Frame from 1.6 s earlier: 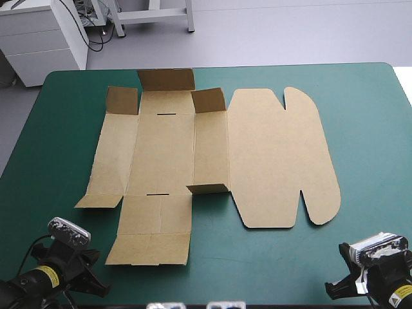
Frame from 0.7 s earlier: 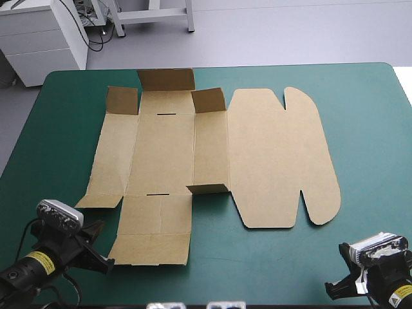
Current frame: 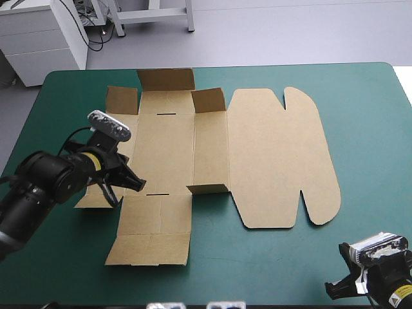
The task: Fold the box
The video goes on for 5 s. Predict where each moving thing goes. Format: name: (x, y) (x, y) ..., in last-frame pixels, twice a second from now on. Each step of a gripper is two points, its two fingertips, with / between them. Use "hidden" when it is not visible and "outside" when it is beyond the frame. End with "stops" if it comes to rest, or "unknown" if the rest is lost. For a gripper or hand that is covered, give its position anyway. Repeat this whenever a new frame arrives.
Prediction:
brown cardboard box: (214, 163) (214, 163) (214, 163) (214, 163) (214, 163) (214, 163) (217, 162) (221, 160) (231, 152) (230, 170) (225, 191)
left gripper: (129, 160)/(126, 156) (96, 157)/(94, 152) (65, 155)/(64, 147) (77, 163)/(65, 165) (89, 171)/(67, 182) (107, 174)/(90, 183) (122, 180)/(113, 184) (126, 174)/(123, 175) (137, 152)/(134, 151) (163, 126)/(162, 123) (189, 105)/(189, 102)

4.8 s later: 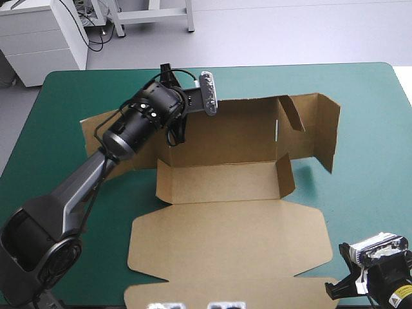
brown cardboard box: (223, 196) (227, 186) (232, 176) (236, 167) stops
left gripper: (188, 108)/(187, 105) (191, 101)/(190, 97) (193, 93)/(193, 90) (197, 88)/(197, 84) (195, 89)/(195, 86) stops
right gripper: (340, 247)/(344, 244) (340, 247)/(344, 244) (340, 247)/(344, 244) (340, 246)/(344, 244) (352, 213)/(356, 209) (335, 90)/(338, 87) (311, 77)/(314, 74) (320, 108)/(323, 105) (334, 142)/(337, 140) (343, 168)/(347, 165) (352, 185)/(356, 181)

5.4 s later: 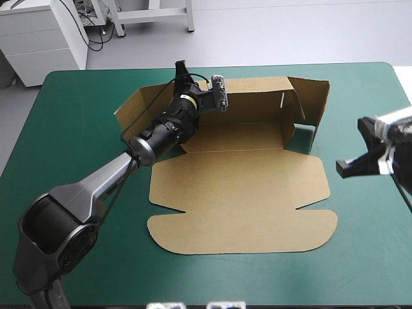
brown cardboard box: (234, 166) (234, 166) (234, 166) (234, 166) (234, 166) (234, 166) (234, 166) (234, 170) (232, 181) (233, 197) (231, 208)
left gripper: (192, 90)/(192, 87) (192, 90)/(192, 87) (192, 90)/(192, 87) (192, 90)/(192, 87) (192, 90)/(192, 87) (192, 90)/(192, 87) (192, 90)/(192, 87) (189, 95)/(189, 92) (184, 104)/(184, 101) (186, 115)/(186, 112) (186, 123)/(186, 120)
right gripper: (359, 122)/(363, 118) (331, 101)/(335, 98) (307, 86)/(311, 84) (300, 101)/(303, 99) (303, 118)/(306, 116) (314, 119)/(317, 116) (333, 155)/(337, 152) (338, 183)/(342, 180) stops

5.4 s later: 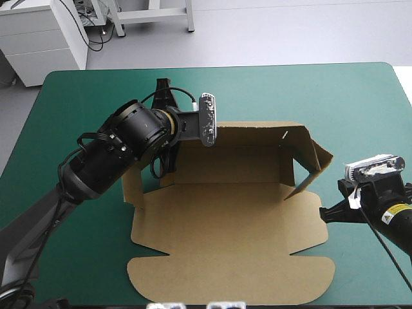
left gripper: (184, 126)/(184, 123) (192, 132)/(192, 129) (192, 128)/(192, 125) (191, 124)/(191, 121) (191, 122)/(191, 119) stops
right gripper: (338, 182)/(342, 180) (338, 182)/(342, 180) (338, 182)/(342, 180) (338, 182)/(342, 180) (341, 167)/(345, 164) (351, 122)/(355, 119) (332, 120)/(336, 118) (313, 120)/(316, 117) (299, 122)/(302, 120) (296, 133)/(299, 131) (295, 155)/(297, 153)

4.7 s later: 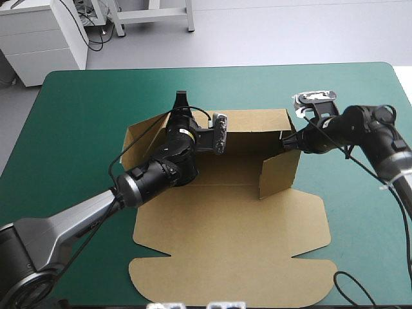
right gripper: (296, 139)/(299, 136) (294, 167)/(296, 164) (288, 171)/(290, 168) (288, 160)/(291, 157) (304, 118)/(308, 114) (319, 89)/(322, 86) (307, 98)/(310, 96) (295, 122)/(299, 119) (292, 144)/(295, 141) (286, 163)/(288, 160) (271, 171)/(273, 169)

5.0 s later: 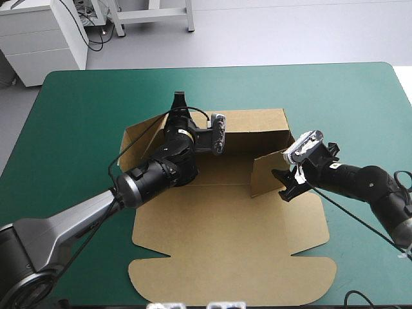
brown cardboard box: (226, 207) (225, 207) (225, 207) (226, 207) (227, 207) (233, 214) (245, 226) (244, 226) (244, 226) (245, 226) (250, 225)
left gripper: (187, 122)/(187, 119) (187, 123)/(187, 120) (189, 126)/(189, 123) (189, 127)/(189, 123) (188, 129)/(188, 125) (188, 140)/(188, 136) (196, 163)/(198, 149) (199, 168)/(200, 135) (139, 110)/(120, 85) (100, 124)/(86, 105) (97, 139)/(82, 118)
right gripper: (272, 172)/(274, 169) (265, 166)/(267, 163) (266, 161)/(268, 158) (273, 156)/(276, 153) (279, 152)/(282, 149) (277, 152)/(280, 149) (273, 154)/(276, 151) (273, 154)/(276, 151) (273, 154)/(276, 151) (274, 154)/(277, 151) (280, 151)/(283, 147)

